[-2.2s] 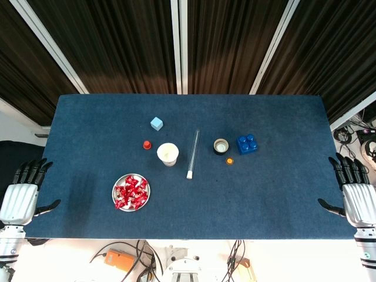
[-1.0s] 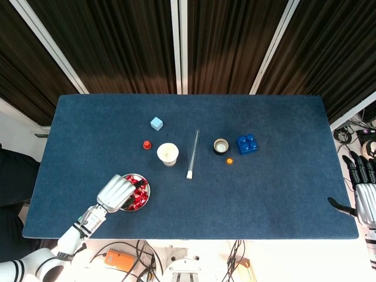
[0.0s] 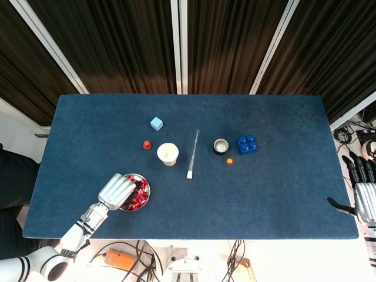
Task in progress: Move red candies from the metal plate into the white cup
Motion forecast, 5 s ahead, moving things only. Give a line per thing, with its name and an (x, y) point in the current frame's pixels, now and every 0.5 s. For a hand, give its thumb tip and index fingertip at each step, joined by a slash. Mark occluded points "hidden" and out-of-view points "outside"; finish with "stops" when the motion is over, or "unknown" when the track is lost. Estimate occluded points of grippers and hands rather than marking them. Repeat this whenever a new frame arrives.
red wrapped candy: (135, 191) (157, 163) (167, 151) (168, 154) (169, 158) stops
red wrapped candy: (140, 191) (140, 191) (140, 191) (140, 191) (140, 191) (140, 191) (140, 192) (146, 184) (160, 162) (169, 153) (169, 157)
left robot hand: (135, 194)/(141, 183) (156, 164)/(161, 155) (166, 153)/(169, 143) (156, 159)/(161, 145) (144, 172)/(150, 154) (137, 194)/(146, 180) (137, 196)/(145, 184) (143, 187)/(149, 176) (157, 165)/(160, 153) (164, 156)/(168, 140) (155, 161)/(161, 140)

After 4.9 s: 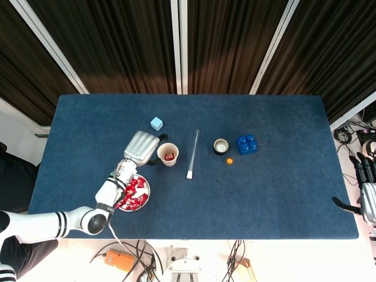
red wrapped candy: (140, 183) (140, 183) (141, 183) (141, 184) (142, 184) (143, 181) (149, 164) (164, 151) (167, 154) stops
left robot hand: (160, 159)/(167, 138) (139, 173)/(144, 154) (135, 189)/(139, 171) (143, 192)/(142, 174) (143, 190)/(142, 176) (141, 184)/(142, 174) (144, 168)/(147, 158) (159, 153)/(161, 143) (158, 155)/(160, 142) (138, 166)/(141, 149) (120, 190)/(123, 173)

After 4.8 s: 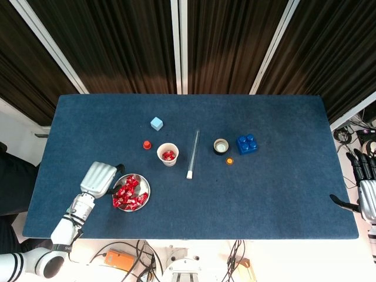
red wrapped candy: (121, 190) (121, 190) (121, 190) (121, 190) (123, 189) (147, 171) (164, 156) stops
left robot hand: (120, 186)/(123, 169) (119, 197)/(122, 179) (122, 197)/(125, 180) (121, 197)/(124, 181) (123, 194)/(126, 180) (145, 175)/(149, 163) (162, 161)/(165, 148) (159, 157)/(164, 142) (142, 171)/(148, 154) (133, 194)/(139, 177) (133, 199)/(139, 184)

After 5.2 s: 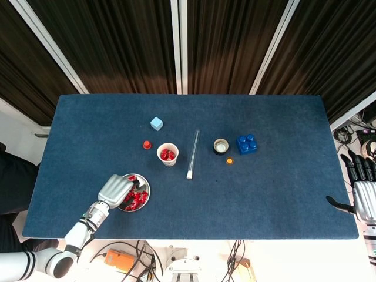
red wrapped candy: (133, 194) (135, 193) (144, 182) (168, 158) (170, 151) (169, 154) stops
red wrapped candy: (133, 182) (133, 182) hidden hidden hidden (133, 183) (134, 182) (135, 182) (136, 183) (137, 183) (148, 168)
left robot hand: (133, 199)/(138, 185) (135, 196)/(139, 185) (144, 186)/(147, 174) (167, 164)/(170, 152) (169, 154)/(171, 141) (153, 162)/(158, 142) (134, 179)/(141, 164) (132, 186)/(139, 171) (132, 188)/(139, 175) (134, 186)/(141, 176) (146, 171)/(149, 159)

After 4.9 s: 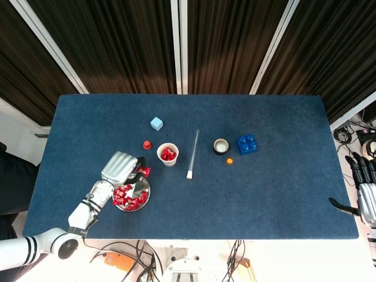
red wrapped candy: (143, 171) (167, 155) stops
red wrapped candy: (125, 187) (125, 187) hidden (125, 187) (125, 187) (125, 188) (126, 188) (127, 186) (136, 175) (163, 153) (165, 151)
left robot hand: (141, 175)/(144, 163) (164, 157)/(167, 146) (166, 155)/(170, 142) (152, 161)/(155, 144) (129, 183)/(132, 166) (125, 192)/(127, 174) (126, 195)/(127, 178) (127, 192)/(129, 178) (136, 180)/(139, 168) (164, 160)/(167, 146) (168, 159)/(170, 145)

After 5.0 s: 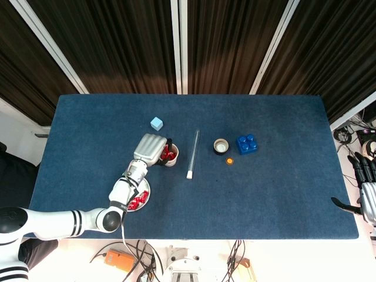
red wrapped candy: hidden hidden (119, 192) (119, 192) (120, 191) (122, 191) (127, 186) (159, 157) (164, 149) (161, 150) (161, 150)
left robot hand: (168, 159)/(170, 145) (169, 162)/(172, 142) (140, 170)/(143, 151) (126, 188)/(131, 170) (119, 195)/(125, 178) (125, 196)/(127, 181) (126, 189)/(130, 177) (159, 162)/(163, 150) (168, 153)/(170, 140) (162, 153)/(164, 141) (160, 157)/(166, 137)

